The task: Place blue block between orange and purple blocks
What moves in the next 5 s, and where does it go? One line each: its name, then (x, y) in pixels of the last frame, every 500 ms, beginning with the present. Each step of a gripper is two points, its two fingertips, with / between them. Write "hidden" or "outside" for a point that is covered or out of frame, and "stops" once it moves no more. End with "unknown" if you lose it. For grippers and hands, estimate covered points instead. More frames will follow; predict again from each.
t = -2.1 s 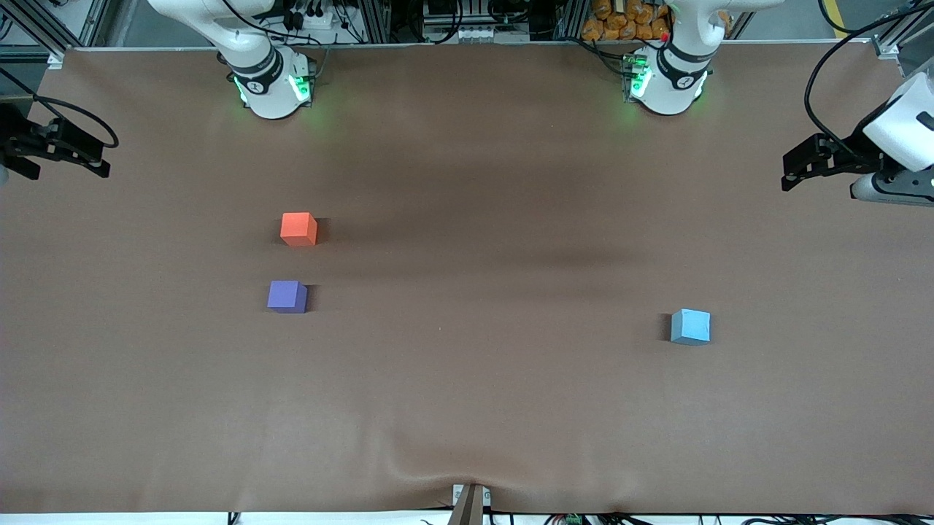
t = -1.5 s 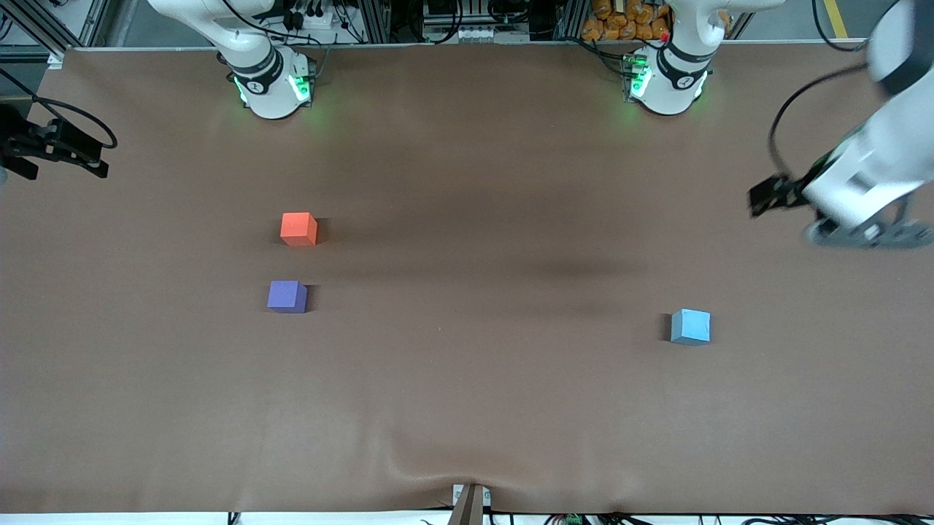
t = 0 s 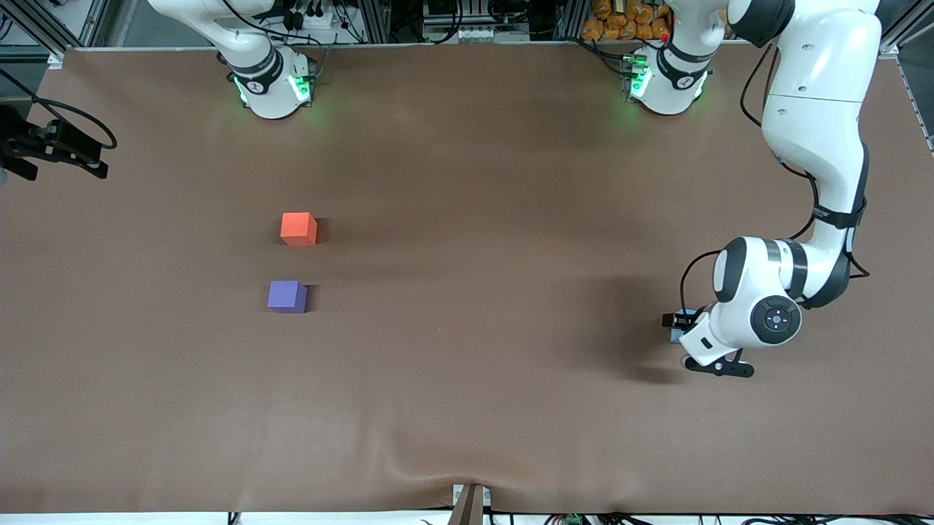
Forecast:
blue block: (690, 327) hidden hidden (451, 241) (444, 245) stops
robot's left gripper: (671, 324)/(710, 328) (658, 325)/(682, 328) (535, 278)/(560, 281) (442, 231)/(464, 232) (416, 240)/(455, 243) (484, 253)/(534, 252) (671, 266)/(725, 276) (750, 269)/(799, 275) (698, 250)/(745, 256) (745, 241)/(803, 248) (763, 215)/(827, 223)
robot's right gripper: (39, 174)/(104, 173) (39, 174)/(104, 173) (39, 175)/(104, 173) (39, 175)/(105, 174) (41, 176)/(106, 175) (50, 185)/(113, 183) (95, 199)/(155, 193) (165, 203)/(220, 189) (233, 206)/(284, 194) (312, 214)/(361, 203) (389, 225)/(434, 218)

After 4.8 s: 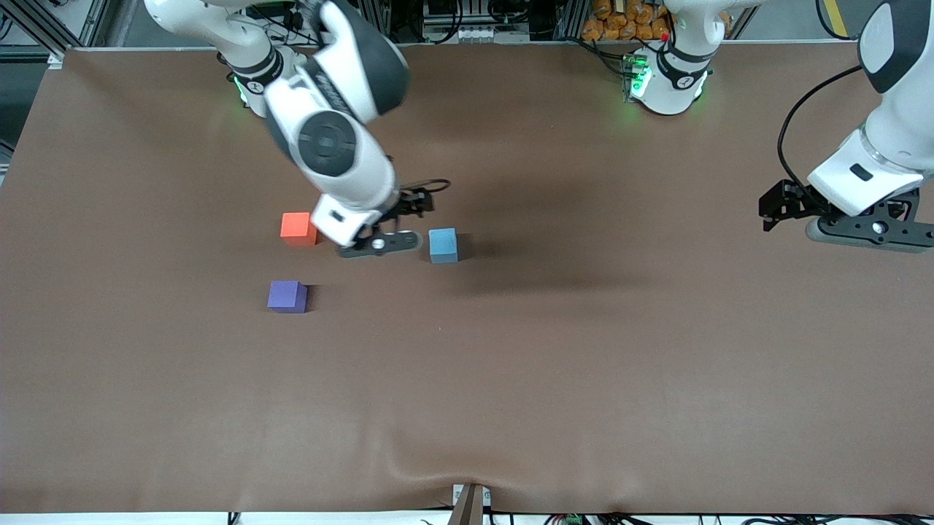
blue block: (444, 245) (444, 245) (444, 245) (444, 245) (444, 245) (444, 245) (435, 245) (393, 249) (344, 255) (302, 261) (281, 259)
robot's left gripper: (767, 228)/(830, 235) (772, 195)/(836, 201) (777, 182)/(841, 186) (779, 167)/(843, 171) (792, 164)/(858, 168) (790, 175)/(854, 177) (804, 176)/(867, 177) (798, 178)/(861, 179) (794, 178)/(857, 181) stops
robot's right gripper: (369, 220)/(416, 213) (399, 239)/(442, 233) (423, 247)/(461, 240) (421, 246)/(459, 239) (428, 246)/(465, 239) (432, 247)/(458, 242) (433, 247)/(455, 243) (385, 245)/(409, 244) (326, 248)/(351, 250) (283, 261)/(307, 261) (262, 252)/(285, 251)

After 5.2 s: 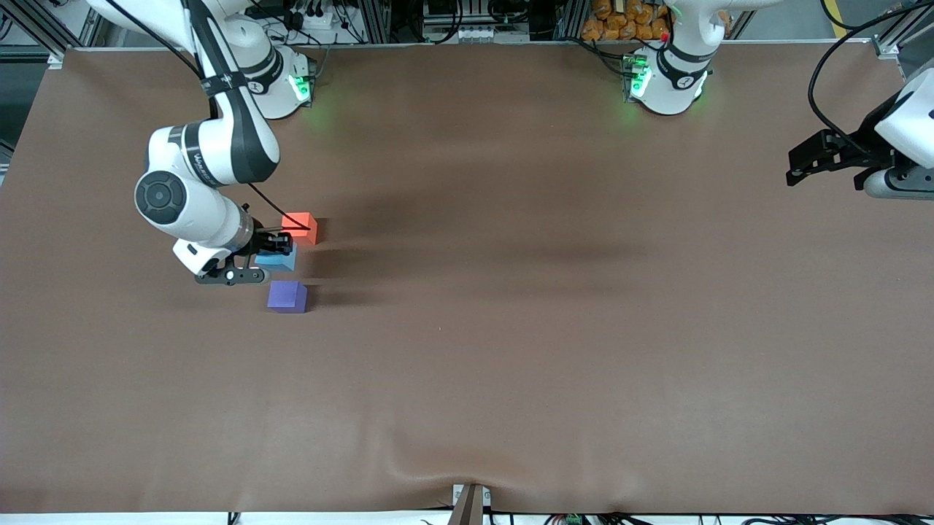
robot's right gripper: (263, 252)/(285, 251) (266, 252)/(288, 251) (267, 253)/(288, 253) (271, 257)/(293, 256) (276, 259)/(297, 259) (282, 261)/(303, 260) (283, 261)/(304, 260) (283, 261)/(304, 260) (274, 260)/(310, 258) (275, 259)/(312, 258) (244, 258)/(286, 257)

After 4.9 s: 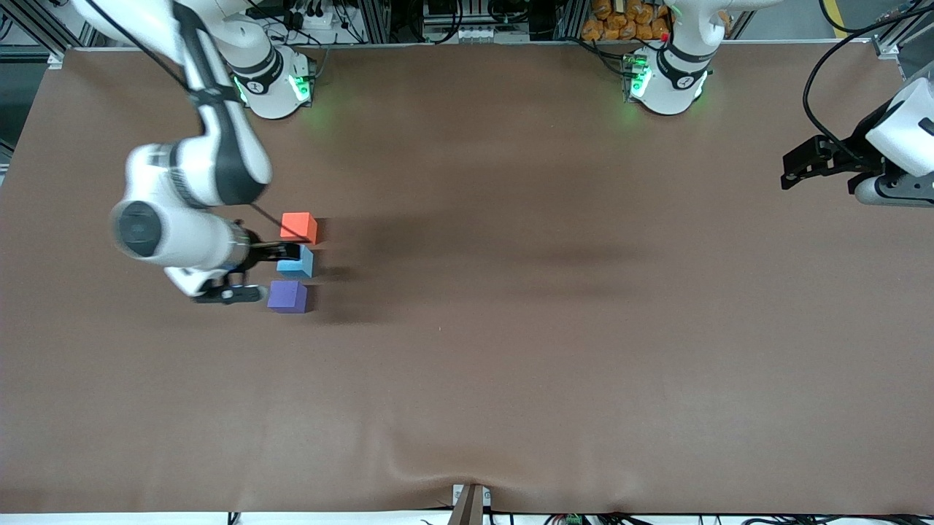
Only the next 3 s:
robot's right gripper: (253, 258)/(294, 256) (127, 265)/(173, 264) (48, 238)/(99, 237) outside/(57, 206) outside/(49, 178) outside/(63, 168) (4, 169)/(68, 169)

